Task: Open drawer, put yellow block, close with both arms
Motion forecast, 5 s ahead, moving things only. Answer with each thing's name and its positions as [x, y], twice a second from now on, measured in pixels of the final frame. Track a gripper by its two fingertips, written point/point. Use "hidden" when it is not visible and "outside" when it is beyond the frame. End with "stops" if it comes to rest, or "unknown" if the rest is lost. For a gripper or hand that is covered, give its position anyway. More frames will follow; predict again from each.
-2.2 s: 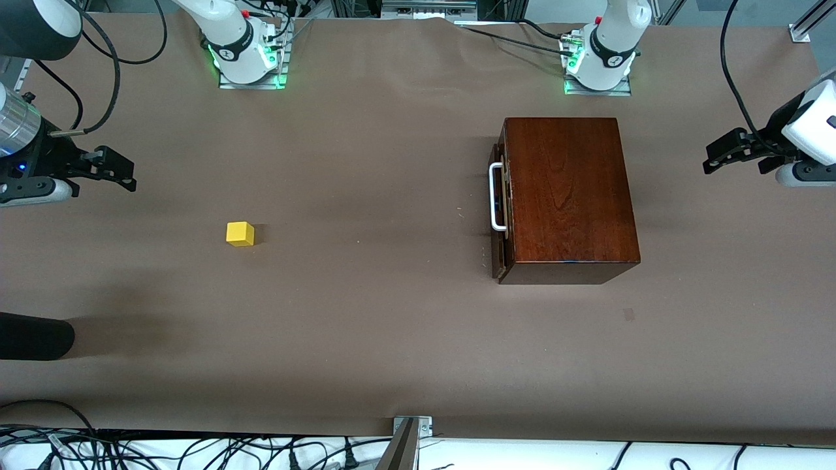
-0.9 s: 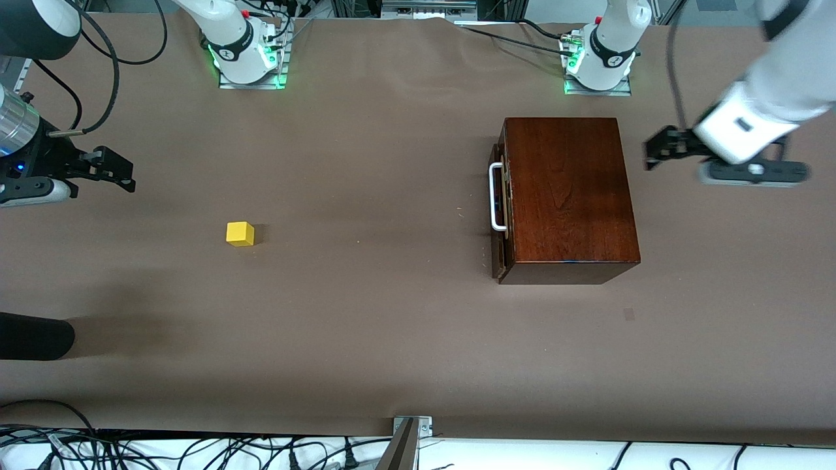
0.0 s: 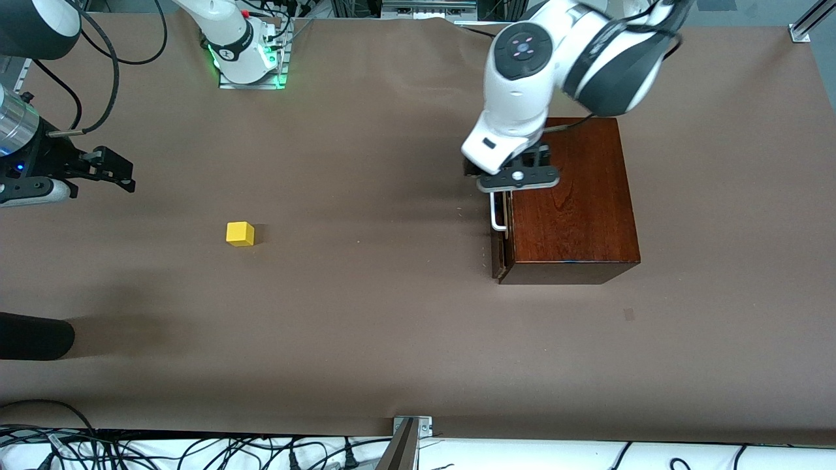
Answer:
wooden drawer with white handle: [558, 197] [558, 197] [558, 197] [558, 197] [558, 197] [554, 197] [544, 197] [533, 197] [523, 197] [516, 197] [510, 197]
robot's left gripper: [485, 175]/[529, 171] [468, 179]/[509, 177] [462, 182]/[501, 182] [460, 185]/[498, 185] [458, 188]/[495, 186] [453, 190]/[488, 188] [440, 191]/[476, 189] [431, 189]/[467, 188] [419, 189]/[455, 188] [417, 188]/[453, 187] [404, 180]/[440, 179]

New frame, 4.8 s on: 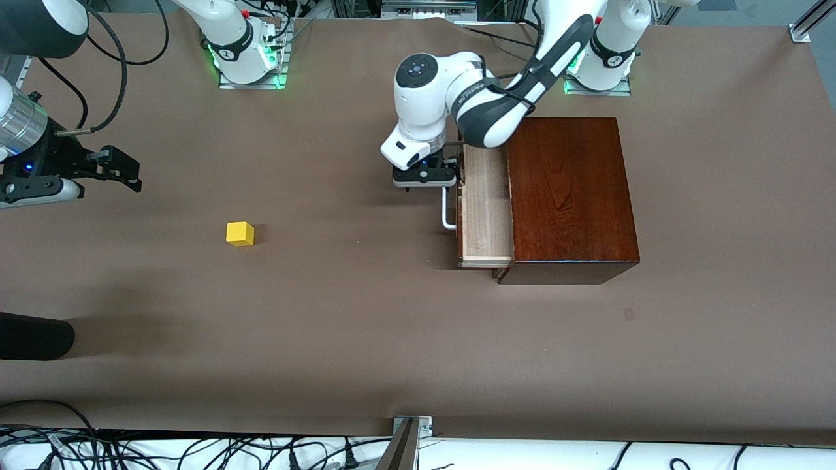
yellow block: [240, 234] [240, 234] [240, 234] [240, 234] [240, 234] [240, 234] [240, 234] [240, 234] [256, 236] [276, 238] [345, 219]
robot's left gripper: [409, 184]/[445, 184] [400, 176]/[437, 175] [418, 177]/[458, 172] [483, 172]/[530, 166] [588, 160]/[643, 161] [679, 167]/[734, 174] [719, 183]/[773, 188] [697, 174]/[750, 178] [699, 174]/[752, 177] [699, 171]/[751, 174] [701, 192]/[752, 194]
robot's right gripper: [84, 193]/[137, 188] [84, 193]/[137, 188] [82, 193]/[135, 188] [109, 199]/[159, 192] [148, 221]/[192, 214] [187, 229]/[225, 225] [206, 229]/[241, 226] [222, 234]/[255, 231] [229, 237]/[249, 236] [244, 243]/[265, 236] [334, 221]/[353, 204]

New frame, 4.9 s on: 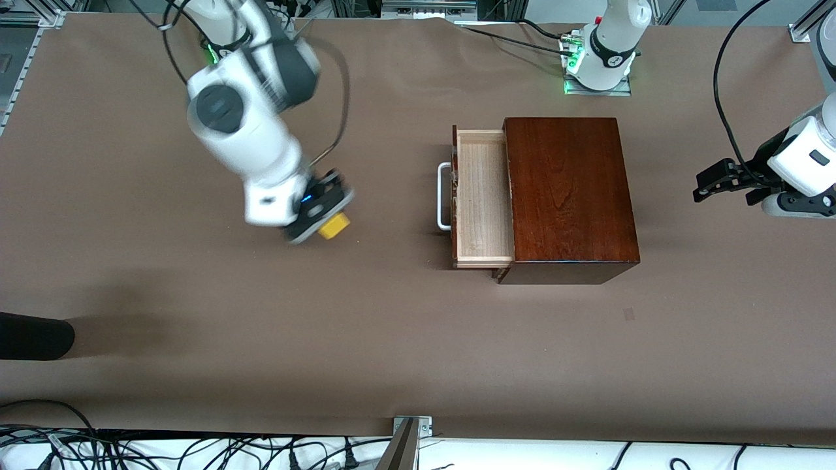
yellow block: [333, 225] [394, 197] [454, 170] [473, 172] [473, 181] stops
robot's left gripper: [699, 193]/[751, 196] [710, 173]/[762, 175] [704, 176]/[755, 178] [700, 175]/[752, 178] [700, 176]/[752, 180] [701, 177]/[752, 180] [701, 176]/[753, 179] [701, 175]/[752, 179] [654, 134]/[699, 159] [533, 94]/[556, 136] [468, 110]/[481, 154]
robot's right gripper: [313, 230]/[332, 214] [424, 173]/[433, 153] [470, 166]/[470, 148] [476, 181]/[475, 163] [473, 190]/[471, 172] [472, 194]/[471, 176] [471, 199]/[469, 171] [451, 215]/[458, 178] [338, 258]/[369, 216] [193, 251]/[240, 215] [100, 196]/[152, 171]

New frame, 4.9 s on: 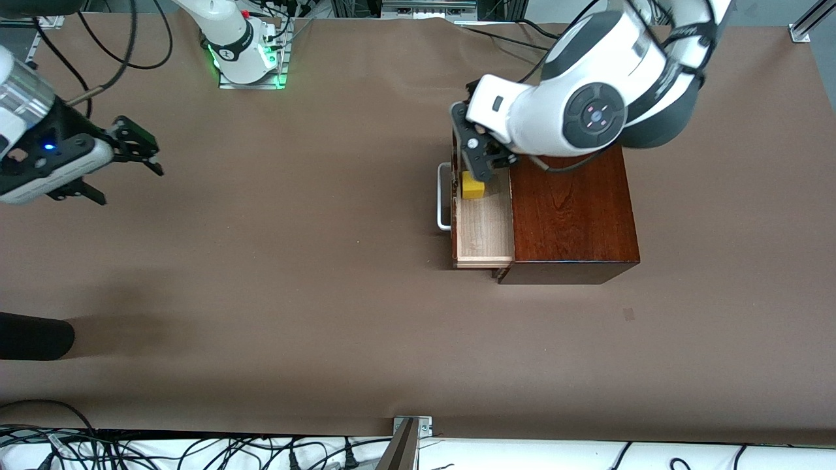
yellow block: [473, 184] [473, 184] [473, 184] [474, 184] [483, 184] [507, 184] hidden hidden hidden hidden hidden
wooden drawer with white handle: [506, 197] [506, 197] [506, 197] [507, 197] [517, 197] [542, 197] [549, 197] [555, 197] stops
robot's left gripper: [475, 103]/[490, 148] [435, 139]/[442, 181] [429, 158]/[429, 194] [431, 173]/[431, 208] [446, 177]/[444, 212] [477, 178]/[478, 214] [486, 177]/[487, 213] [487, 177]/[488, 214] [508, 183]/[513, 222] [579, 177]/[587, 223] [655, 183]/[682, 227]
robot's right gripper: [108, 200]/[161, 174] [91, 183]/[144, 163] [88, 175]/[141, 160] [88, 165]/[141, 155] [78, 164]/[131, 156] stops

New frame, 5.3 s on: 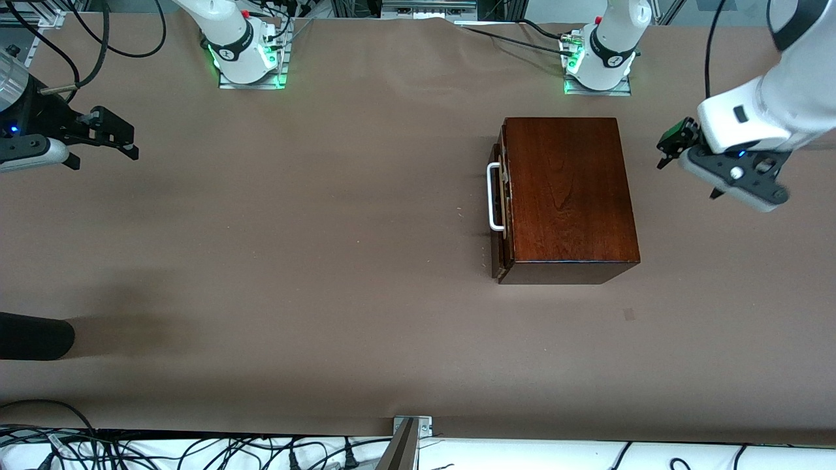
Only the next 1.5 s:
robot's left gripper: [669, 165]/[719, 192] [713, 162]/[770, 169] [682, 159]/[739, 164] [687, 163]/[742, 167]

